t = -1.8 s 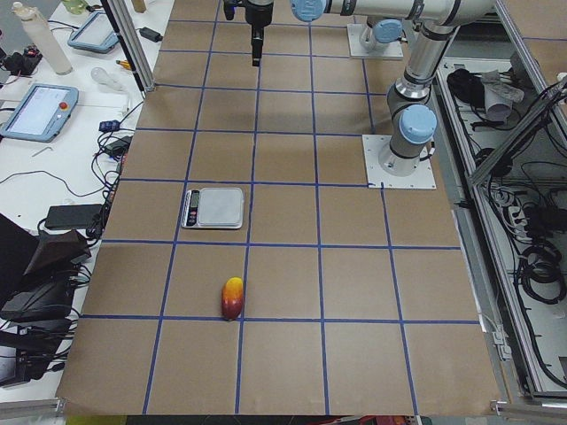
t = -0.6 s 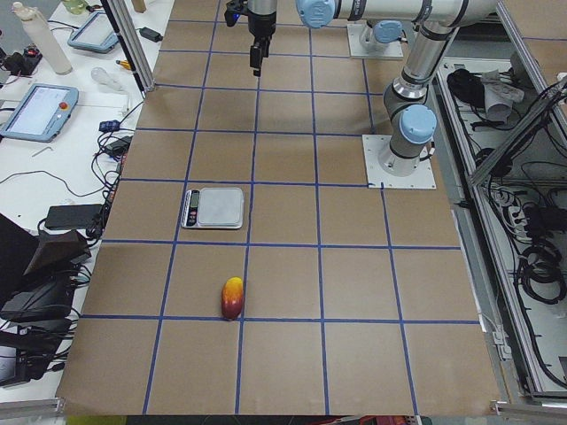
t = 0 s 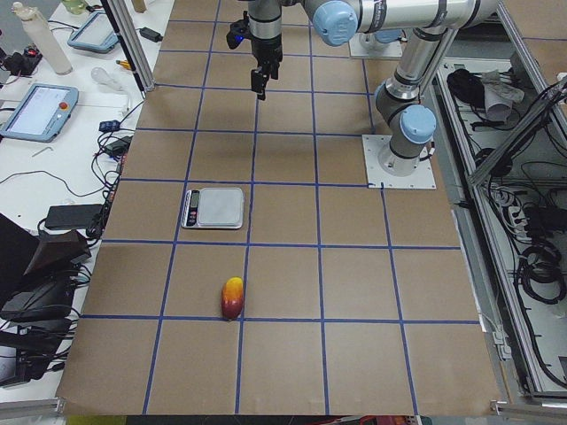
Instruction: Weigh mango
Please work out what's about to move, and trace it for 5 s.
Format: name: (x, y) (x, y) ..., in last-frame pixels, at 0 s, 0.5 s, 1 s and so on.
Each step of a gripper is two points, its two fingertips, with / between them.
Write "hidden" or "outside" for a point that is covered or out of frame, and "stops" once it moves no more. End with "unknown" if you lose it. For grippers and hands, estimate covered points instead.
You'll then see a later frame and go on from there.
black robot gripper: (261, 99)/(276, 79) (270, 146)/(289, 122) (261, 201)/(290, 181) (248, 235)/(279, 220) (233, 263)/(265, 253) (219, 291)/(251, 286) (215, 300)/(247, 297) (217, 302)/(247, 299) (219, 304)/(246, 302) (217, 300)/(243, 299) (216, 296)/(240, 297)

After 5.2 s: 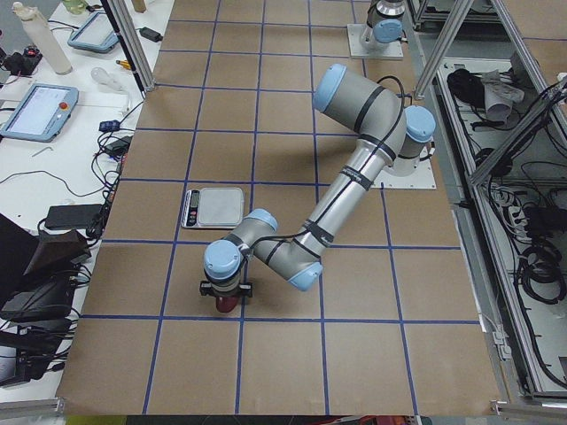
red and yellow mango: (227, 291) (216, 250) (210, 218) (212, 206) stops
black robot gripper: (215, 295)/(239, 296) (205, 253)/(228, 254) (198, 220)/(221, 222) (201, 209)/(223, 209) (201, 203)/(226, 203) (200, 201)/(228, 201) (201, 195)/(232, 195) (221, 167)/(252, 162) (241, 138)/(272, 129) (256, 110)/(284, 97) (259, 81)/(281, 64)

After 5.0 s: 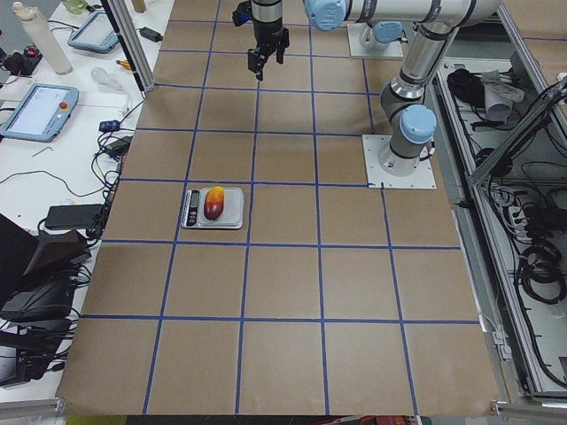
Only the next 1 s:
black robot gripper: (260, 80)/(281, 63) (264, 71)/(276, 54) (267, 62)/(271, 45)

